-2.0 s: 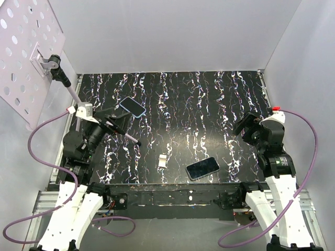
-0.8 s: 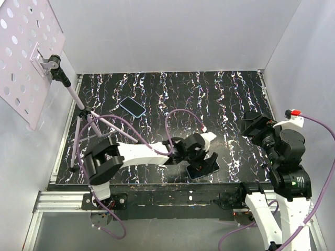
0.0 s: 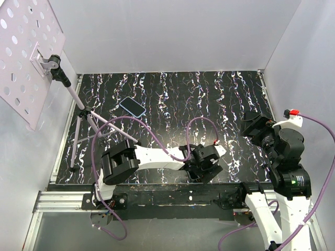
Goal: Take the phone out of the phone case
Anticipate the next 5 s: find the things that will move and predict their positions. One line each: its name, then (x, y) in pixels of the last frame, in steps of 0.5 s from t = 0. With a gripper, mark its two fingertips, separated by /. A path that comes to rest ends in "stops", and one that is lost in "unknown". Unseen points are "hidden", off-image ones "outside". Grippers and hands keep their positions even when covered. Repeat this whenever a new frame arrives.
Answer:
black smartphone: (203, 168) (203, 168) (201, 168) hidden hidden hidden (192, 151) (187, 134) (187, 125) (187, 125) (182, 127)
clear phone case: (203, 168) (203, 168) (201, 168) hidden hidden hidden (192, 151) (187, 134) (187, 125) (187, 125) (182, 127)
robot's left gripper: (195, 163)/(207, 178) (196, 162)/(208, 177) (197, 164)/(205, 174) (180, 154)/(190, 165) (183, 147)/(192, 161) (182, 148)/(189, 163) (178, 143)/(189, 162) (161, 131)/(181, 130) (168, 129)/(178, 123) (177, 122)/(180, 120) (178, 119)/(179, 119)
robot's right gripper: (242, 121)/(259, 128) (242, 121)/(259, 128) (242, 122)/(259, 130) (250, 127)/(267, 138) (206, 134)/(216, 137) (193, 150)/(199, 151) (191, 149)/(191, 149) (193, 135)/(193, 135) (195, 128)/(195, 128) (195, 129)/(195, 129) (190, 138)/(189, 141)

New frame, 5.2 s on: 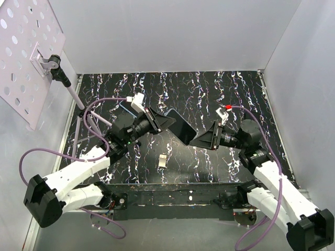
black smartphone: (180, 127) (185, 138) (185, 138) (185, 131) (186, 130) (187, 131) (187, 131) (186, 130) (186, 129) (188, 128) (187, 123)
clear phone case: (180, 127) (185, 138) (185, 138) (185, 131) (186, 130) (187, 131) (187, 131) (186, 130) (186, 129) (188, 128) (187, 123)
robot's left gripper: (174, 120)/(175, 120) (184, 129)/(185, 129) (184, 129)/(185, 129) (186, 128)/(187, 127) (189, 126)/(190, 125) (189, 129)/(189, 128) (190, 127)/(190, 127) (189, 126)/(189, 126) (189, 125)/(189, 124) (192, 124)/(192, 124) (195, 122)/(195, 121)
robot's right gripper: (190, 142)/(191, 143) (191, 152)/(192, 151) (187, 155)/(187, 155) (184, 147)/(184, 147) (186, 151)/(187, 149) (190, 157)/(189, 154) (188, 155)/(188, 155) (186, 155)/(186, 155) (186, 155)/(185, 154) (187, 154)/(187, 154) (187, 140)/(187, 140)

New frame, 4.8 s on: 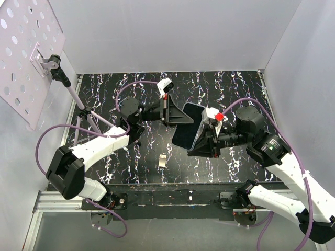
black smartphone: (188, 126) (185, 119) (185, 109) (185, 104) (185, 102) (182, 105) (178, 110) (176, 115) (178, 119) (181, 121) (181, 119)
clear phone case: (188, 126) (185, 119) (185, 109) (185, 104) (185, 102) (182, 105) (178, 110) (176, 115) (178, 119) (181, 121) (181, 119)
robot's left gripper: (195, 122)/(194, 121) (192, 121)/(192, 120) (185, 99)/(185, 98) (186, 97)/(185, 97) (186, 96)/(185, 96) (182, 98)/(182, 97) (181, 105)/(181, 103) (177, 110)/(178, 109) (181, 115)/(182, 115) (184, 117)/(185, 117) (186, 116)/(186, 115)
robot's right gripper: (187, 152)/(187, 151) (191, 131)/(193, 129) (184, 138)/(186, 133) (184, 122)/(187, 120) (182, 121)/(184, 119) (176, 123)/(177, 122) (180, 121)/(180, 121) (185, 144)/(189, 141) (185, 146)/(186, 142) (183, 147)/(183, 147) (183, 143)/(183, 143)

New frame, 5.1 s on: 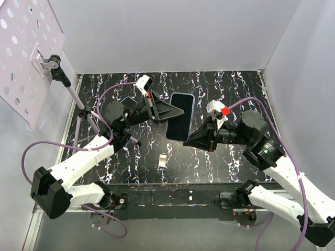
black smartphone: (180, 117) (175, 118) (172, 117) (172, 117) (173, 117) (173, 117) (171, 116) (170, 116) (173, 114) (183, 110) (183, 111)
clear phone case: (180, 117) (175, 118) (172, 117) (172, 117) (173, 117) (173, 117) (171, 116) (170, 116) (173, 114) (183, 110) (183, 111)
robot's left gripper: (185, 113)/(185, 112) (173, 111)/(173, 110) (173, 111)/(174, 110) (174, 112)/(174, 111) (175, 112)/(175, 111) (176, 111)/(176, 110) (175, 111)/(175, 111) (173, 111)/(173, 110) (171, 116)/(173, 112) (163, 125)/(167, 126) (172, 131)/(174, 133)
robot's right gripper: (182, 139)/(182, 139) (191, 144)/(193, 143) (184, 138)/(185, 138) (182, 135)/(183, 135) (183, 135)/(184, 135) (182, 133)/(183, 133) (179, 133)/(179, 133) (173, 129)/(174, 130) (176, 130)/(176, 130) (187, 125)/(187, 125) (187, 126)/(187, 126)

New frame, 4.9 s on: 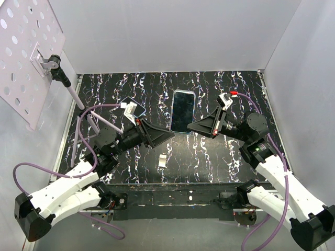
black smartphone: (183, 111) (183, 111) (183, 114) (186, 119) (185, 104) (184, 89) (183, 90) (182, 91) (184, 90) stops
clear phone case: (183, 111) (183, 111) (183, 114) (154, 109) (153, 116) (152, 122) (153, 122) (154, 122) (157, 120) (166, 125) (186, 157)
robot's left gripper: (172, 130)/(174, 132) (172, 130)/(174, 132) (176, 125)/(177, 124) (148, 118)/(149, 118) (147, 124)/(148, 124) (146, 132)/(147, 132) (144, 131)/(145, 131) (147, 130)/(148, 131) (149, 129)/(150, 129) (158, 133)/(159, 133) (180, 162)/(181, 162)
robot's right gripper: (187, 126)/(187, 126) (188, 125)/(188, 125) (188, 129)/(188, 129) (191, 133)/(191, 133) (195, 111)/(195, 111) (188, 94)/(188, 94) (186, 95)/(186, 95) (187, 96)/(187, 96) (188, 94)/(189, 95) (192, 92)/(200, 98) (210, 116)/(222, 122)

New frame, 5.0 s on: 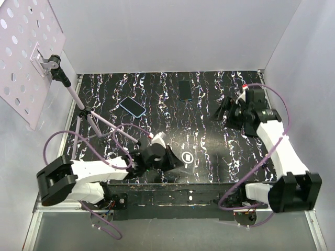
phone in black case: (252, 124) hidden (252, 124) (252, 124) (252, 124) (250, 123) (240, 123) (224, 127) (214, 130) (218, 133) (219, 133)
robot's left gripper: (181, 163)/(182, 163) (181, 168)/(184, 166) (174, 172)/(191, 166) (175, 152)/(190, 161) (167, 149)/(178, 166) (168, 150)/(179, 167) (163, 152)/(177, 165) (164, 151)/(180, 152) (178, 152)/(192, 144) (176, 147)/(189, 140) (172, 144)/(186, 138)
robot's right gripper: (211, 118)/(223, 124) (215, 129)/(228, 134) (218, 124)/(230, 131) (247, 119)/(257, 127) (247, 123)/(260, 130) (243, 125)/(256, 130) (234, 122)/(245, 128) (220, 123)/(227, 130) (213, 126)/(222, 132) (213, 137)/(224, 140) (212, 136)/(226, 139)

